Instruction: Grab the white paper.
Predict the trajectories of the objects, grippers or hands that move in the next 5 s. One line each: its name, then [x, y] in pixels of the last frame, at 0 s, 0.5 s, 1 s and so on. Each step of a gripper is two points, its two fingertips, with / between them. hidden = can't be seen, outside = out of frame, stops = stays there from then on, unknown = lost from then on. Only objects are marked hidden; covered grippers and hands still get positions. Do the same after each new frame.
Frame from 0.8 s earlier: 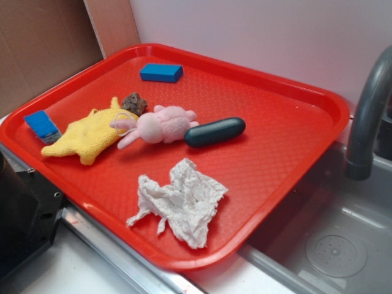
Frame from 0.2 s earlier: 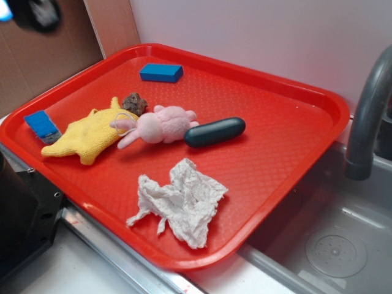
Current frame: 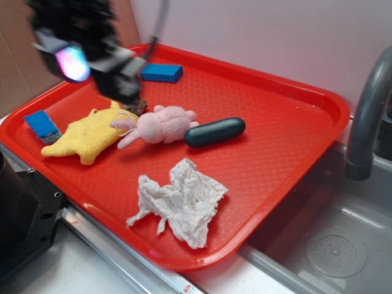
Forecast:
crumpled white paper: [182, 202] [182, 202] [181, 205] [176, 203] [177, 196] [177, 196] [177, 196] [176, 197] [171, 202] [129, 145] [62, 47]
robot's right gripper: [77, 78]/[116, 92] [171, 144]/[207, 171] [177, 170]/[213, 201] [189, 183]/[220, 203] [137, 119]/[148, 126] [92, 55]/[111, 59] [134, 126]/[185, 132] [162, 175]/[212, 186] [176, 190]/[207, 199] [147, 127]/[158, 132] [57, 7]/[68, 11]

